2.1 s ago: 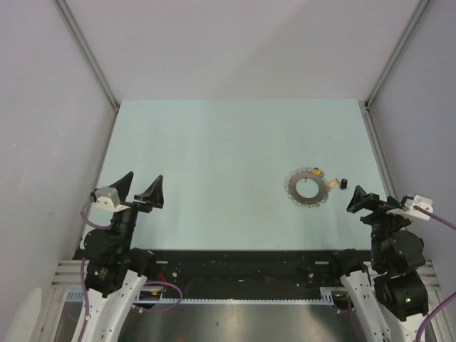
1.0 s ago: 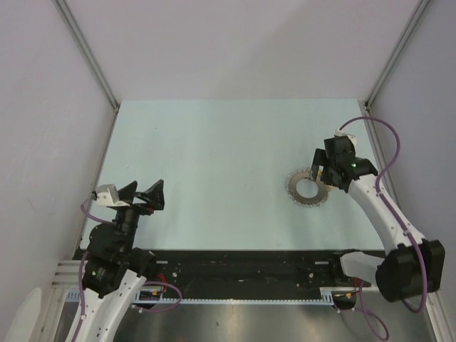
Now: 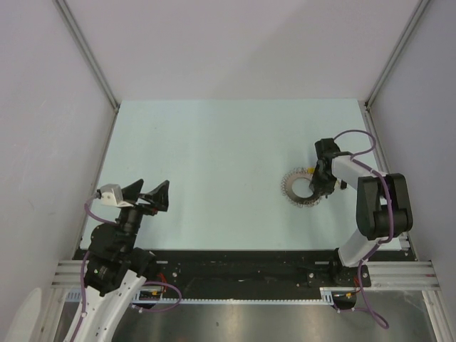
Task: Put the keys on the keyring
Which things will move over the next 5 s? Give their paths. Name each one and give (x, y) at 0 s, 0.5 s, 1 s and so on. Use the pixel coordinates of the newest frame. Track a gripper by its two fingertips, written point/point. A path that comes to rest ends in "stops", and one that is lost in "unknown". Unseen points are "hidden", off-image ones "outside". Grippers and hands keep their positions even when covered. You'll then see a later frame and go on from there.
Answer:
metal disc with small keyrings: (302, 187) (285, 191) (248, 197) stops
robot's right gripper: (316, 191)/(323, 193) (301, 192)/(307, 193) (254, 194)/(267, 196) (258, 199)/(268, 197) (256, 204)/(260, 202) (258, 207)/(261, 206) (262, 211)/(265, 210) (262, 210)/(263, 210) stops

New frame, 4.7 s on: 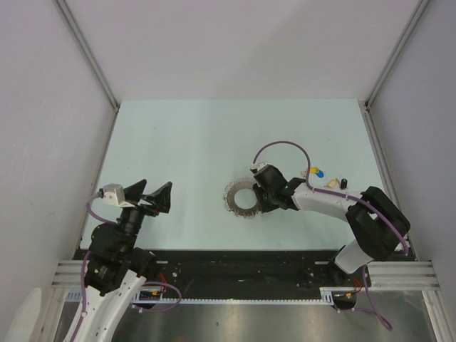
metal disc with small keyrings: (244, 198) (244, 198) (245, 199) (257, 194) (251, 177) (241, 165) (239, 172) (236, 181) stops
robot's left gripper: (146, 179)/(169, 181) (147, 179)/(170, 182) (147, 179)/(170, 182) (163, 176)/(185, 183) (196, 156)/(214, 170) (220, 139)/(231, 156) (227, 149)/(232, 164) (232, 157)/(234, 172) (234, 163)/(235, 169) (236, 166)/(236, 170) (236, 168)/(236, 168)
robot's right gripper: (260, 208)/(263, 206) (259, 207)/(262, 206) (261, 206)/(261, 206) (260, 189)/(260, 189) (254, 160)/(254, 160) (251, 146)/(251, 146) (243, 155)/(243, 155) (239, 160)/(239, 160) (237, 164)/(237, 164) stops

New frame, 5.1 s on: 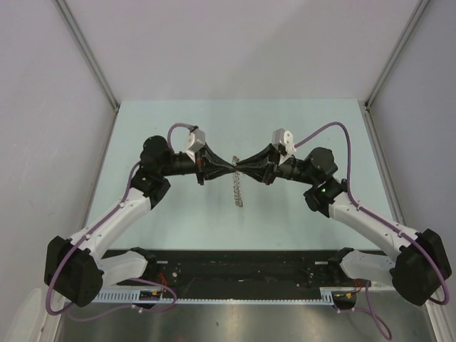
metal disc with small keyrings: (237, 182) (229, 183) (229, 192) (233, 194) (234, 191) (229, 190) (228, 190) (234, 187) (238, 186) (236, 197) (236, 196)
robot's left gripper: (236, 168)/(236, 168) (227, 171)/(227, 171) (227, 185)/(227, 185) (228, 183)/(228, 183) (227, 180)/(227, 180) (227, 178)/(227, 178) (221, 173)/(225, 178) (218, 169)/(225, 183) (226, 174)/(230, 188) (232, 175)/(234, 186) (234, 182)/(234, 185)
robot's right gripper: (235, 166)/(236, 164) (248, 174)/(253, 162) (239, 180)/(244, 168) (230, 181)/(234, 170) (228, 177)/(231, 171) (227, 174)/(228, 172) (230, 173)/(230, 173) (235, 175)/(235, 175) (238, 176)/(238, 176) (237, 181)/(237, 181) (236, 182)/(236, 182)

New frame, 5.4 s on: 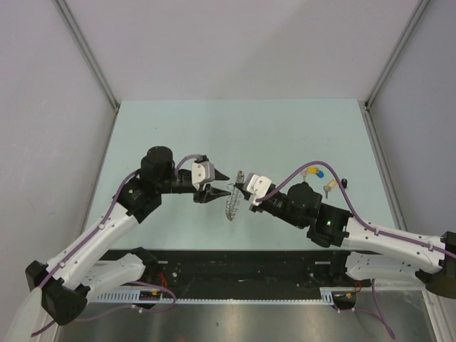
robot's left gripper: (229, 179)/(231, 193) (217, 165)/(224, 183) (222, 167)/(229, 186) (226, 173)/(230, 197) (229, 176)/(231, 187) (232, 180)/(233, 188) (231, 184)/(232, 189) (232, 188)/(232, 188) (229, 187)/(229, 187) (229, 182)/(229, 182) (230, 181)/(230, 181)
robot's right gripper: (235, 184)/(235, 184) (235, 184)/(235, 184) (236, 183)/(236, 183) (236, 183)/(236, 183) (235, 184)/(235, 184) (235, 186)/(235, 186) (234, 188)/(234, 188) (233, 186)/(233, 186) (241, 178)/(248, 170) (238, 174)/(247, 167) (232, 174)/(241, 167)

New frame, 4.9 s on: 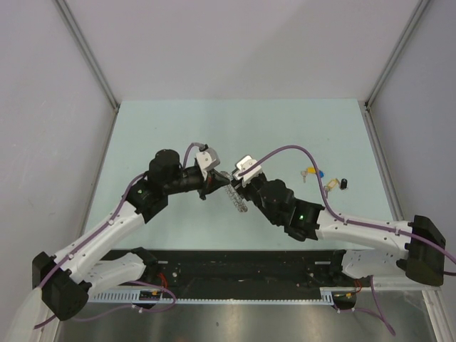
metal disc with small keyrings: (234, 192) (233, 192) (229, 190) (219, 191) (216, 192) (213, 190) (213, 190) (215, 191) (215, 190) (212, 190) (210, 191)
key with solid yellow tag: (311, 172) (311, 172) hidden (311, 172) (311, 172) (311, 172) hidden hidden (293, 194) (270, 206) (257, 200)
robot's left gripper: (230, 181)/(230, 181) (230, 181)/(230, 181) (227, 177)/(227, 177) (215, 177)/(215, 177) (210, 177)/(210, 177) (210, 178)/(210, 178) (210, 178)/(210, 178) (209, 179)/(209, 179) (208, 178)/(208, 178) stops
robot's right gripper: (233, 175)/(242, 167) (233, 174)/(242, 167) (274, 159)/(287, 156) (320, 169)/(330, 171) (305, 172)/(310, 173) (305, 167)/(308, 168) (307, 170)/(307, 170) (314, 172)/(314, 172) (292, 197)/(292, 197) (262, 201)/(262, 201) (250, 197)/(252, 195)

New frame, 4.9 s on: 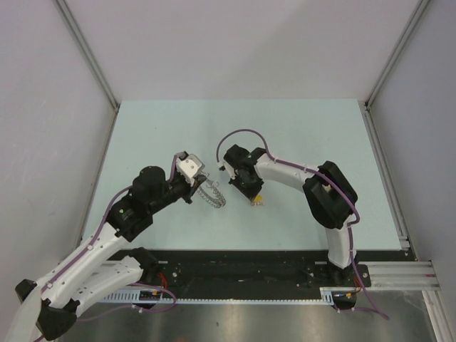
metal disc with small keyrings: (210, 191) (209, 190) (207, 186) (207, 185) (207, 186) (206, 187) (206, 187) (209, 187) (223, 193) (230, 195) (227, 194)
key with solid yellow tag: (257, 200) (257, 201) hidden hidden hidden hidden hidden hidden (261, 176) (258, 177) (252, 180)
robot's left gripper: (205, 177)/(205, 177) (204, 176)/(204, 176) (200, 173)/(200, 173) (199, 172)/(199, 172) (199, 172)/(199, 172) (199, 172)/(199, 172) (199, 172)/(199, 172) (201, 174)/(201, 174) (219, 183)/(219, 183) (234, 179)/(234, 179) (221, 175)/(221, 175)
robot's right gripper: (252, 199)/(252, 199) (255, 197)/(258, 194) (247, 200)/(249, 197) (248, 201)/(250, 198) (248, 200)/(250, 198) (250, 201)/(252, 198) (255, 199)/(255, 199) (255, 195)/(255, 195) (256, 178)/(256, 178) (256, 180)/(256, 180) (251, 177)/(251, 177)

